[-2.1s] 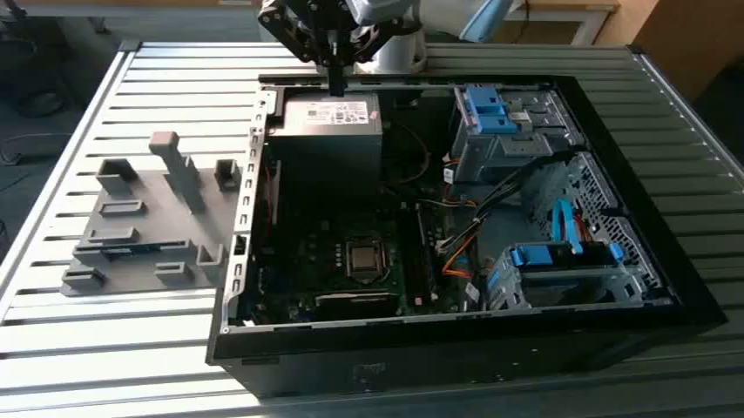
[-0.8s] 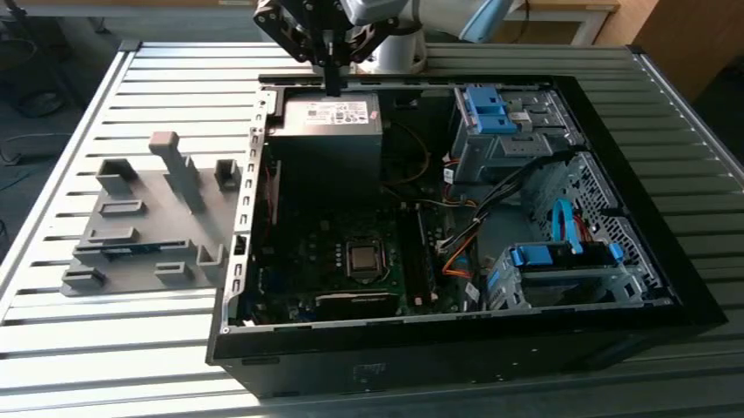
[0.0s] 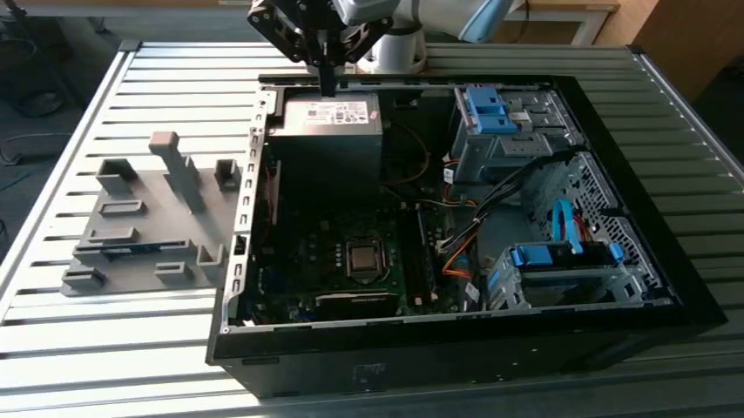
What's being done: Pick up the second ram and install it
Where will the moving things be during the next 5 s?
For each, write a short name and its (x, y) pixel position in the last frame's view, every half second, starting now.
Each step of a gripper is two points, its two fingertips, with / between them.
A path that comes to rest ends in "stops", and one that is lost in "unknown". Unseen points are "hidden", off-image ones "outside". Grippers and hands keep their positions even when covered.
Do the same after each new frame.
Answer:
gripper: (332, 94)/(331, 94) (327, 94)/(327, 94) (324, 94)/(323, 94) (320, 94)/(319, 94) (315, 94)/(315, 94) (311, 94)/(311, 94) (306, 95)/(305, 95) (299, 95)/(299, 95) (294, 95)/(293, 95) (287, 95)/(286, 95) (281, 95)/(280, 95)

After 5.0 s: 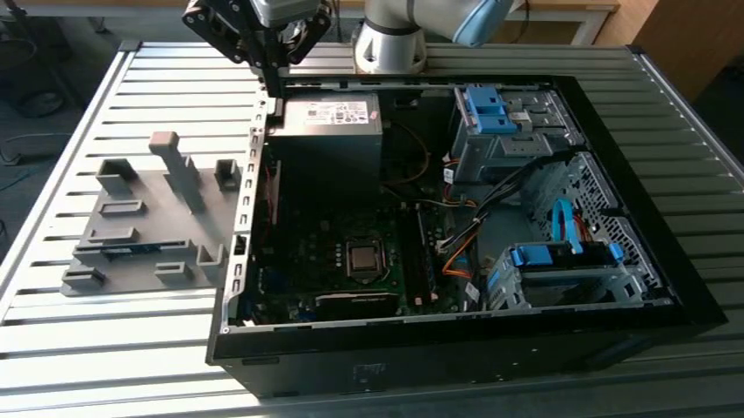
gripper: (281, 95)/(280, 95) (274, 95)/(274, 95) (268, 96)/(268, 96) (262, 96)/(262, 96) (256, 96)/(255, 96) (249, 96)/(249, 96) (243, 96)/(242, 96) (237, 96)/(236, 96) (231, 97)/(231, 97) (225, 97)/(225, 97) (219, 97)/(219, 97)

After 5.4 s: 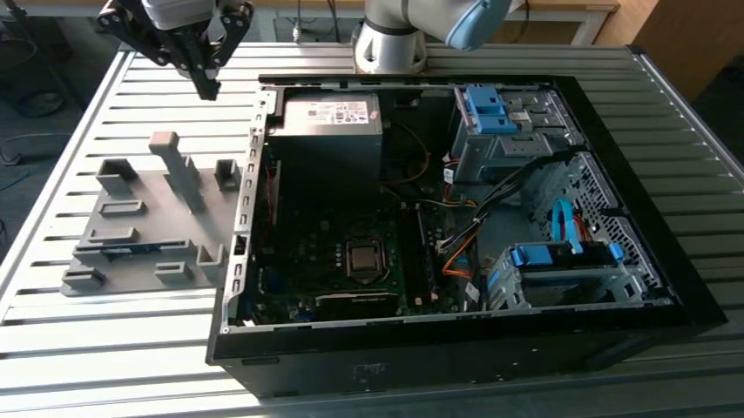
gripper: (215, 97)/(214, 97) (209, 97)/(208, 97) (203, 97)/(202, 97) (197, 98)/(197, 98) (194, 98)/(193, 98) (192, 98)/(191, 98) (191, 98)/(190, 98) (189, 98)/(189, 98) (188, 98)/(187, 98) (184, 98)/(183, 98) (178, 98)/(178, 98)

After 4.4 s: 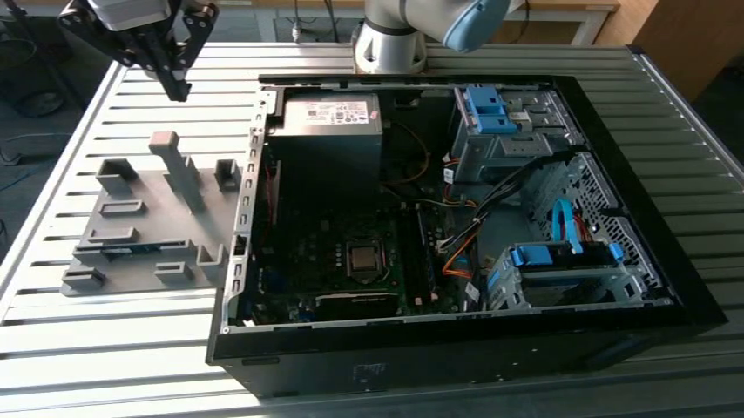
gripper: (185, 98)/(184, 98) (179, 98)/(179, 98) (174, 98)/(173, 98) (169, 98)/(168, 98) (161, 99)/(161, 99) (158, 102)/(157, 102) (151, 105)/(150, 105) (141, 106)/(140, 106) (131, 109)/(130, 109) (119, 112)/(119, 112) (109, 115)/(108, 115)

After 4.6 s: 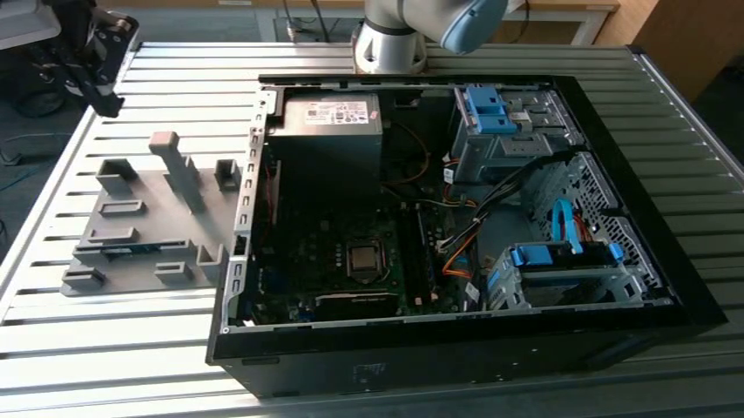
gripper: (117, 113)/(117, 113) (107, 115)/(106, 115) (98, 118)/(97, 118) (92, 122)/(91, 122) (84, 125)/(83, 125) (73, 126)/(72, 126) (63, 127)/(62, 127) (58, 128)/(57, 128) stops

